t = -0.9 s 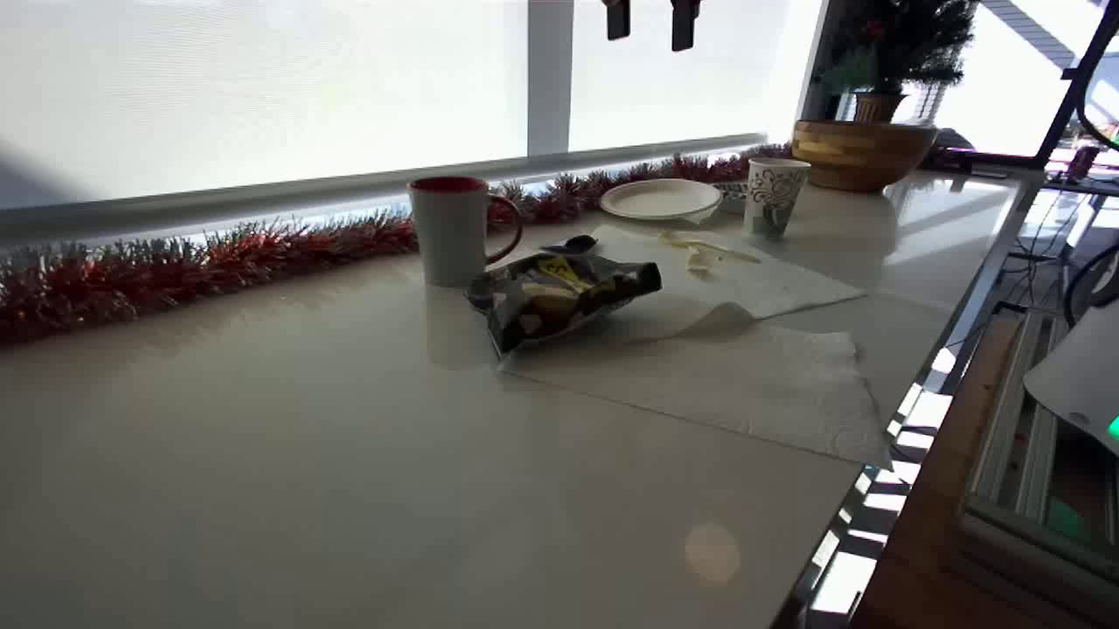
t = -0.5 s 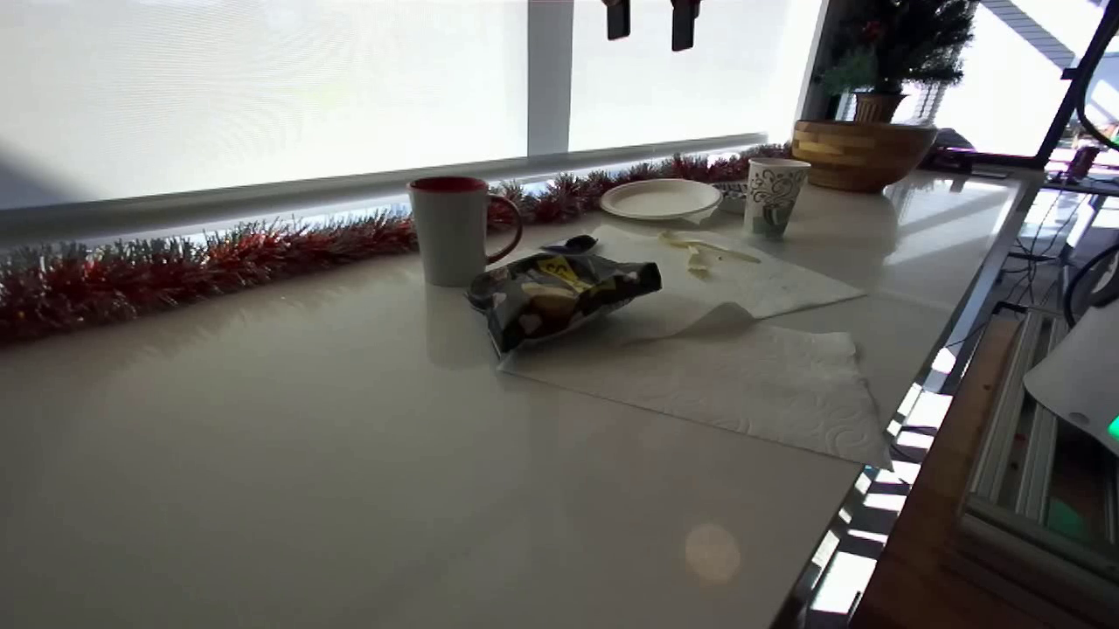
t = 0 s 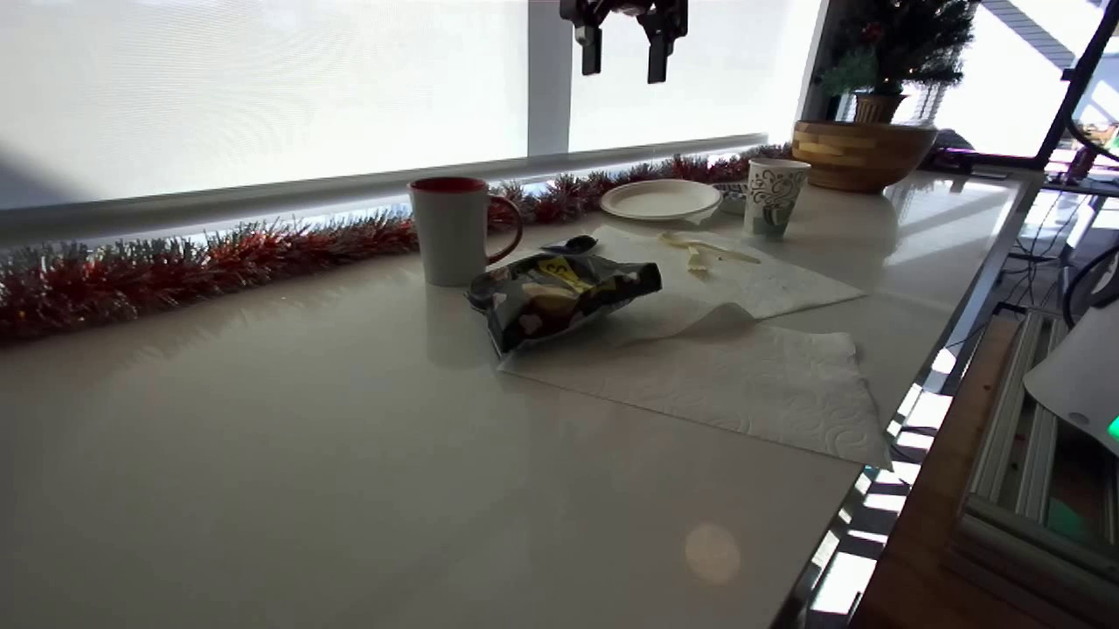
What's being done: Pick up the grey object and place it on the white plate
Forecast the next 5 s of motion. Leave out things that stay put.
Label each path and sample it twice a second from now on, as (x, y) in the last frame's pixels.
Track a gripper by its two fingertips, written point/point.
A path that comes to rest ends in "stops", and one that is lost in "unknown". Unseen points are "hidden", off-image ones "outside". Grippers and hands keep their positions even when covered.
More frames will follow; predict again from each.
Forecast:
small grey object: (570, 246) (570, 246) (570, 246) (568, 246) (563, 240) (564, 195) (600, 146) (646, 159) (656, 176) (659, 187) (659, 192)
gripper: (656, 80)/(596, 74) (639, 152)/(580, 153) (617, 205)/(559, 209) (597, 241)/(552, 246) (576, 250)/(558, 252) (560, 206)/(560, 206) (601, 145)/(600, 145) (644, 156)/(643, 156) (653, 177)/(653, 177) (657, 186)/(657, 186) (655, 202)/(647, 199)

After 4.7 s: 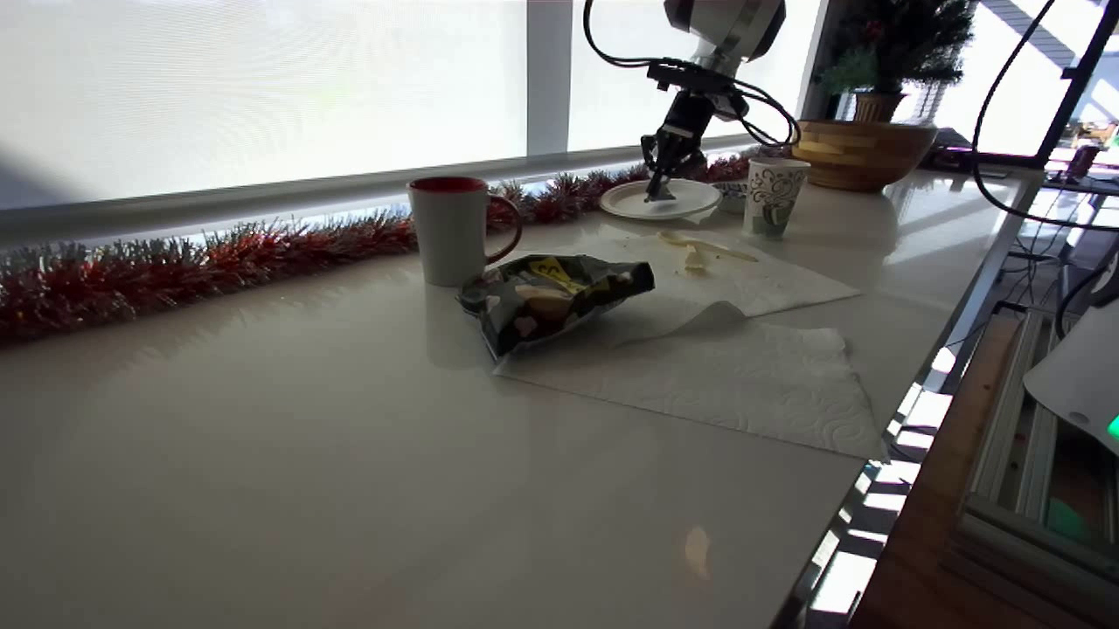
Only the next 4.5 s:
gripper: (654, 194)/(654, 194) (664, 195)/(650, 189) (716, 168)/(685, 156) (727, 162)/(695, 149) (712, 171)/(688, 155) (695, 173)/(679, 155) (687, 184)/(672, 166) (671, 181)/(656, 164) (705, 121)/(673, 108) (717, 87)/(676, 80)

